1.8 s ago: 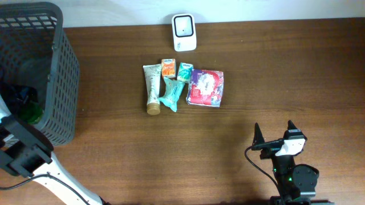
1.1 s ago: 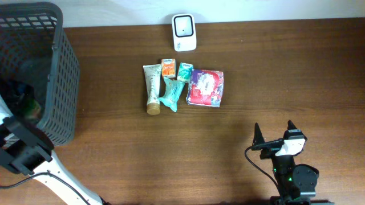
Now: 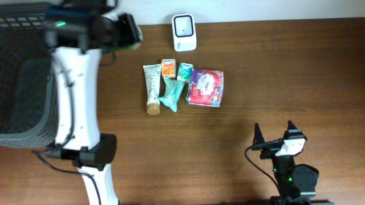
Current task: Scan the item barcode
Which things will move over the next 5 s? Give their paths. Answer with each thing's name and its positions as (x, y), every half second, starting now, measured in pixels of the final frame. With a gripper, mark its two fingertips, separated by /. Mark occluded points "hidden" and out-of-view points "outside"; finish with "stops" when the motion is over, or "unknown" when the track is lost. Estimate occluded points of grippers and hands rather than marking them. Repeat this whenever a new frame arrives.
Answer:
green-lidded jar: (131, 39) (139, 83) (129, 89) (133, 88) stops
robot's left gripper: (117, 40)/(137, 33) (128, 83)/(144, 81) (119, 92)/(137, 87) (122, 81)/(145, 73) (91, 48)/(126, 39) (89, 45)/(125, 40) stops
robot's right gripper: (258, 125)/(288, 122) (258, 125)/(288, 122) (258, 125)/(288, 122) (258, 125)/(288, 122) (258, 125)/(288, 122) (254, 125)/(282, 121) (260, 119)/(285, 107) (236, 61)/(258, 64) (215, 90)/(224, 97) (217, 95)/(217, 95) (223, 78)/(245, 81)

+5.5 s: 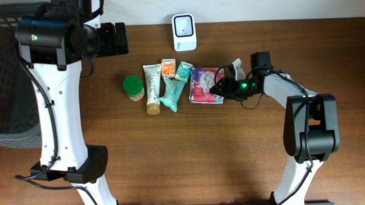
purple and red packet: (207, 85) (207, 84) (254, 87) (248, 89) (240, 90) (240, 90) (239, 88) (236, 80) (245, 82) (247, 79) (236, 67)
robot's right gripper: (211, 92)/(222, 95) (211, 94)/(211, 94) (268, 84)/(268, 84) (246, 90)/(255, 87) (236, 74)/(263, 72) (229, 85)/(253, 82) (223, 100)/(242, 95) (224, 76)/(224, 76) (242, 83)/(248, 90) (256, 82)/(278, 92) (249, 90)/(249, 90)

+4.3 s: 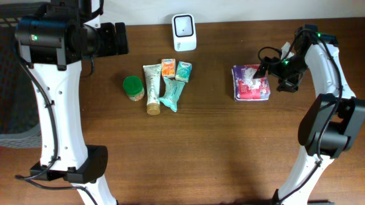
purple and red packet: (251, 83) (240, 71) (231, 61) (223, 53) (194, 35) (224, 31) (341, 59) (356, 85) stops
small teal tissue pack: (184, 72) (184, 72) (184, 72) (184, 72) (184, 72) (184, 72) (184, 72) (184, 72) (184, 72) (195, 77) (207, 81)
robot's right gripper: (255, 78)/(276, 88) (252, 90)/(261, 94) (238, 70)/(238, 70) (236, 66)/(236, 66) (201, 33)/(201, 34) (214, 31)/(214, 32) (357, 70)/(357, 70) (320, 46)/(333, 66) (195, 54)/(213, 57) (187, 74)/(193, 75) (212, 74)/(223, 74)

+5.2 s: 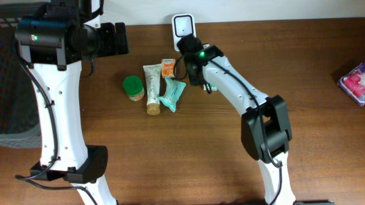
small teal tissue pack: (210, 81) hidden (205, 79) (227, 80) hidden hidden hidden (334, 63) stops
mint green wipes pouch: (172, 93) (172, 93) (172, 93) (172, 93) (172, 93) (172, 93) (172, 93) (172, 93) (178, 94) (184, 95) (191, 96)
robot's right gripper: (202, 78)/(214, 76) (208, 85)/(212, 84) (206, 79)/(206, 79) (234, 74)/(240, 79) (228, 82)/(228, 82) (189, 21)/(189, 21) (266, 30)/(266, 29) (310, 51)/(334, 63) (191, 73)/(215, 76) (172, 97)/(187, 99) (190, 92)/(205, 92)

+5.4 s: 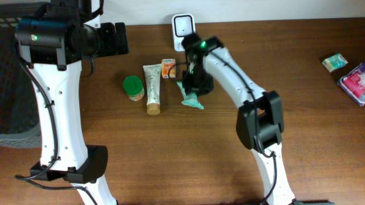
mint green wipes pouch: (190, 95) (185, 101) (188, 91) (189, 46) hidden (331, 85) stops
small orange tissue pack: (168, 68) (168, 68) (168, 68) (168, 68) (168, 68) (168, 68) (168, 68) (168, 68) (184, 76) (201, 81) (203, 82)
robot's right gripper: (188, 96)/(196, 96) (189, 88)/(209, 86) (187, 106)/(195, 101) (190, 37)/(193, 37) (197, 22)/(198, 22) (334, 59)/(342, 64) (264, 48)/(282, 59) (165, 63)/(185, 65) (182, 79)/(182, 79) (204, 80)/(215, 80) (197, 86)/(206, 83)

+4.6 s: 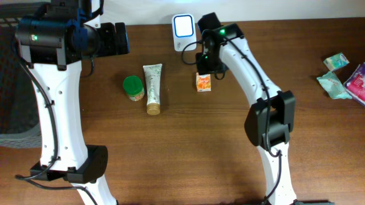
small orange tissue pack: (204, 82) (202, 83) (202, 76) (205, 83) (203, 82) hidden hidden (347, 71) (345, 72) stops
robot's right gripper: (202, 73)/(213, 72) (200, 86)/(204, 85) (207, 76)/(207, 76) (203, 76)/(215, 77) (206, 82)/(214, 84) (202, 29)/(202, 29) (209, 23)/(209, 23) (348, 65)/(348, 65) (344, 65)/(364, 72) (315, 50)/(338, 68) (219, 65)/(245, 65)

